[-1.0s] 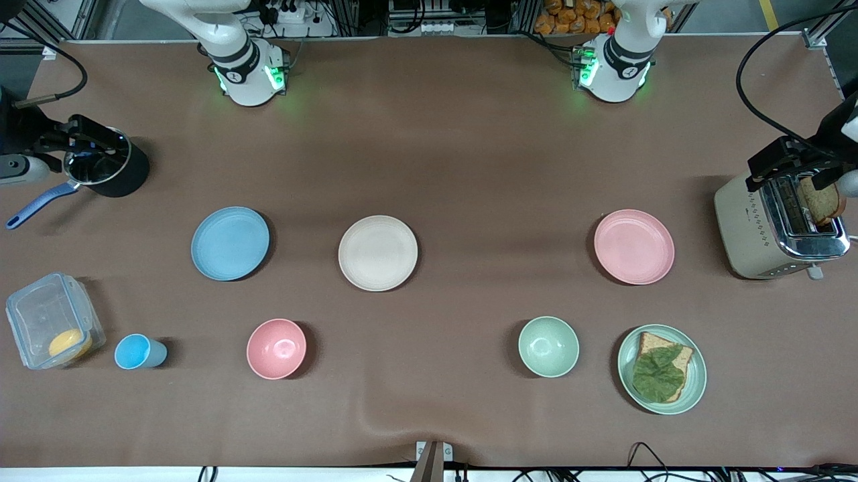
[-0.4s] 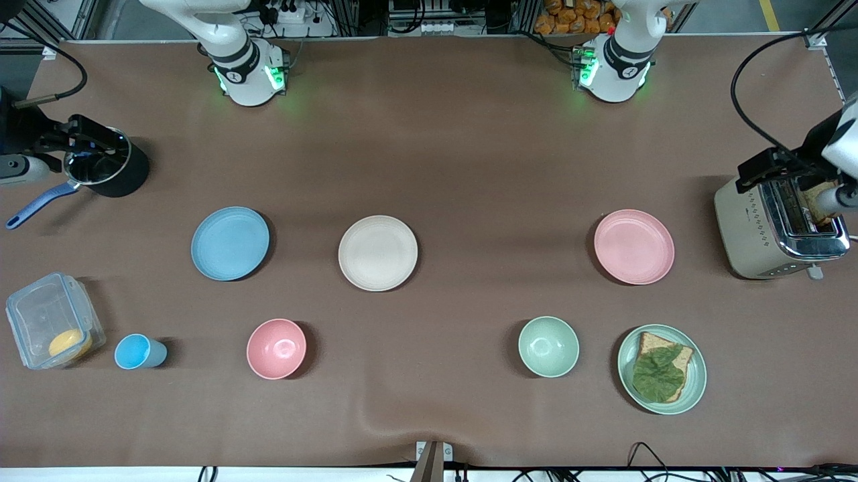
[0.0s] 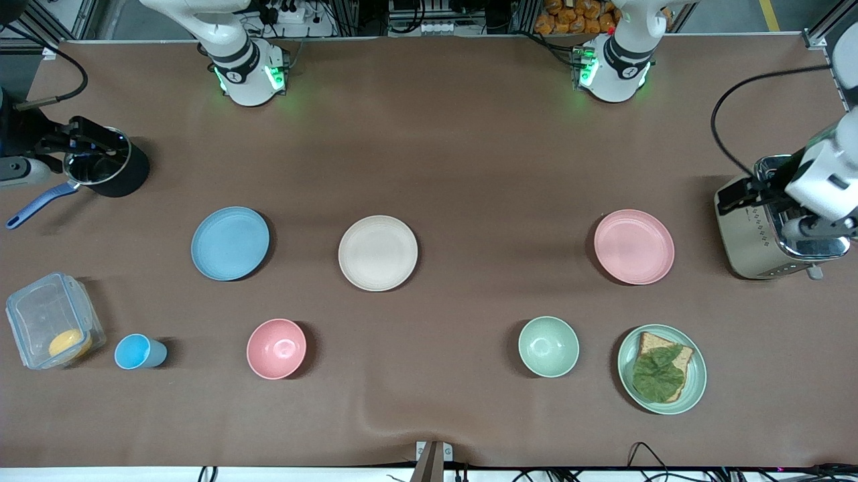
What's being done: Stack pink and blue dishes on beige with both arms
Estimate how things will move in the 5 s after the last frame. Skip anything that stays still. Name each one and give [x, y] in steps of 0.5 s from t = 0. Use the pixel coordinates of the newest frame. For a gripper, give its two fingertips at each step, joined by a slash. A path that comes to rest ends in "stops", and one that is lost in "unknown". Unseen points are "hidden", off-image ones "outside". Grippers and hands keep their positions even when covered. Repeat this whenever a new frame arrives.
blue plate: [231, 244] [231, 244] [231, 244] [231, 244] [231, 244] [232, 244] [230, 244] [227, 245] [214, 243] [210, 242] [219, 240]
pink plate: [634, 246] [634, 246] [634, 246] [634, 246] [634, 246] [632, 246] [584, 251] [534, 256] [446, 236] [392, 235] [380, 246]
robot's left gripper: [722, 211]/[775, 208] [707, 237]/[754, 232] [676, 250]/[713, 245] [658, 248]/[693, 244] [654, 249]/[682, 246] [663, 249]/[671, 248] [660, 257]/[663, 256] [590, 260]/[592, 260] [484, 230]/[486, 230] [421, 230]/[422, 230] [420, 245]/[421, 245]
robot's right gripper: [65, 168]/[119, 158] [94, 197]/[143, 188] [131, 229]/[173, 224] [160, 239]/[195, 237] [177, 243]/[204, 243] [193, 242]/[202, 242] [198, 242]/[200, 242] [191, 243]/[192, 243] [174, 241]/[175, 241] [167, 243]/[167, 243] [176, 241]/[177, 241]

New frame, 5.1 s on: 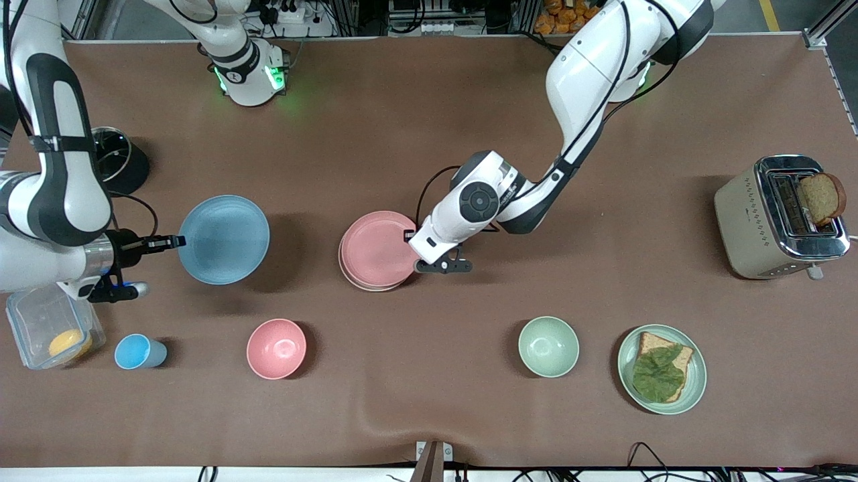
blue plate: [223, 240] [241, 238] [263, 235] [280, 236] [320, 242] [359, 250] [365, 250] [371, 250] stops
robot's left gripper: [418, 245]/[420, 245] [415, 248]/[416, 248] [409, 249]/[414, 249] [409, 264]/[443, 263] [596, 243]/[648, 241] [669, 190]/[729, 185] [695, 184]/[754, 176] [698, 186]/[756, 178] stops
robot's right gripper: [182, 240]/[183, 240] [201, 238]/[202, 238] [224, 236]/[225, 236] [234, 235]/[235, 235] [281, 243]/[282, 243] [327, 247]/[328, 247] [342, 245]/[343, 245] [334, 248]/[340, 247] [278, 252]/[311, 248] [202, 233]/[247, 228] [91, 188]/[143, 188]

